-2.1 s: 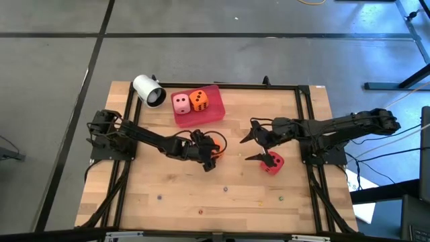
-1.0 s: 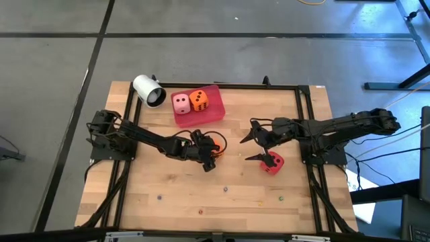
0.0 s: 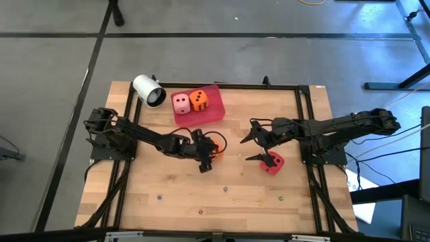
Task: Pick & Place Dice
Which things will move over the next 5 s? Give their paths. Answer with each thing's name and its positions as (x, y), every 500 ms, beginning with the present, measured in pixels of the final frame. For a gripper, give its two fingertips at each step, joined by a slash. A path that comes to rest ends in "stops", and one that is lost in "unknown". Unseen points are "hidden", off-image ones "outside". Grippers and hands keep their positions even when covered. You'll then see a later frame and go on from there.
orange foam die: (214, 149) (213, 146) (212, 146) (212, 144) (211, 143) (208, 135) (201, 124) (188, 113) stops
robot's left gripper: (212, 145)/(215, 157) (212, 141)/(215, 157) (210, 137)/(216, 153) (206, 134)/(213, 148) (207, 137)/(214, 151) (207, 137)/(213, 150) (196, 116)/(204, 130) (181, 106)/(188, 120) (181, 103)/(186, 117) (182, 103)/(186, 117) (186, 104)/(189, 118)

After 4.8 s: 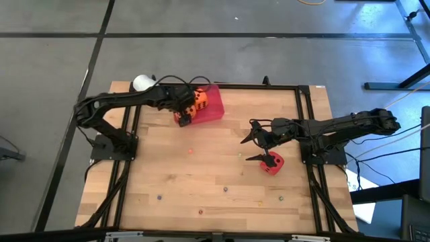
robot's right gripper: (246, 159)/(241, 144) (245, 158)/(240, 142) (229, 142)/(231, 126) (208, 120)/(211, 113) (199, 109)/(199, 109) (196, 109)/(196, 109) (195, 111)/(195, 111) (194, 110)/(194, 110) (190, 107)/(190, 107) (189, 111)/(189, 111) (190, 111)/(190, 111)

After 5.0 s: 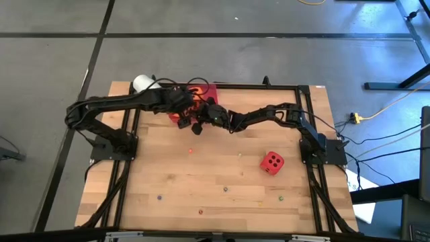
robot's left gripper: (184, 100)/(190, 116) (180, 98)/(187, 113) (172, 92)/(181, 107) (172, 92)/(181, 107) (171, 93)/(179, 107) (164, 93)/(173, 107) (168, 90)/(177, 104) (168, 88)/(179, 102) (173, 102)/(183, 118) (177, 103)/(186, 119) (177, 103)/(186, 119)
robot's right gripper: (190, 111)/(190, 111) (189, 111)/(189, 111) (195, 107)/(195, 107) (217, 106)/(217, 106) (247, 114)/(247, 114) (245, 121)/(245, 121) (245, 120)/(245, 120) (263, 118)/(263, 118) (264, 147)/(264, 147) (272, 139)/(272, 139) (270, 139)/(271, 137)

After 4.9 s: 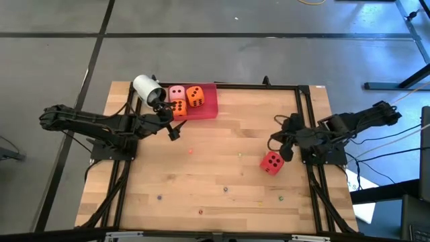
robot's left gripper: (177, 103)/(186, 119) (176, 98)/(187, 113) stops
robot's right gripper: (271, 137)/(272, 136) (262, 150)/(267, 139) (265, 162)/(274, 149) (266, 164)/(277, 152) (266, 166)/(277, 153) (267, 168)/(279, 156) (269, 165)/(280, 153) (263, 167)/(275, 155) (272, 168)/(278, 151) (276, 170)/(279, 153) (275, 172)/(277, 155)

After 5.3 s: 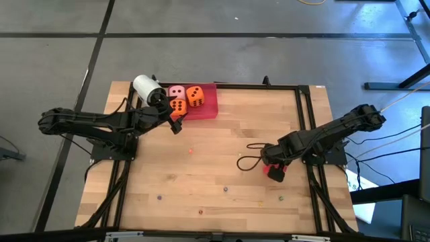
red foam die: (275, 167) (276, 169) (276, 171) (276, 171) (277, 171) (276, 171) (273, 170) (258, 154) (226, 127) (203, 110) (197, 104)
robot's left gripper: (177, 97)/(188, 112) (177, 97)/(188, 112) (177, 97)/(187, 112) (176, 97)/(187, 112) (176, 97)/(187, 112) (176, 97)/(187, 112) (176, 97)/(187, 113) (177, 97)/(187, 113) (177, 97)/(187, 113) (181, 102)/(189, 119) (180, 104)/(188, 120)
robot's right gripper: (274, 174)/(280, 159) (275, 177)/(284, 164) (271, 173)/(286, 164) (271, 174)/(286, 166) (272, 176)/(286, 168) (271, 177)/(285, 168) (270, 175)/(283, 166) (258, 167)/(269, 155) (225, 132)/(233, 117) (207, 117)/(210, 100) (204, 110)/(204, 95)

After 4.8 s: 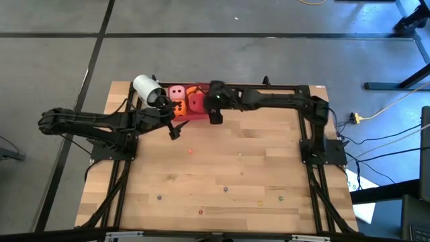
red foam die: (198, 103) (196, 107) (197, 106) (197, 110) (197, 111) (197, 111) (195, 110) (193, 109) stops
robot's left gripper: (180, 103)/(188, 120) (179, 105)/(187, 121) (179, 105)/(187, 121) (188, 102)/(197, 117) (193, 97)/(204, 110) (185, 94)/(197, 106) (193, 97)/(204, 110) (187, 98)/(198, 111) (189, 95)/(200, 108) (188, 95)/(199, 107) (190, 99)/(200, 113)
robot's right gripper: (205, 110)/(206, 94) (203, 114)/(202, 99) (203, 114)/(204, 98) (204, 119)/(203, 103) (203, 120)/(203, 103) (204, 119)/(204, 103) (198, 119)/(198, 102) (198, 119)/(198, 102) (198, 119)/(198, 102) (205, 114)/(206, 100) (222, 115)/(222, 111)

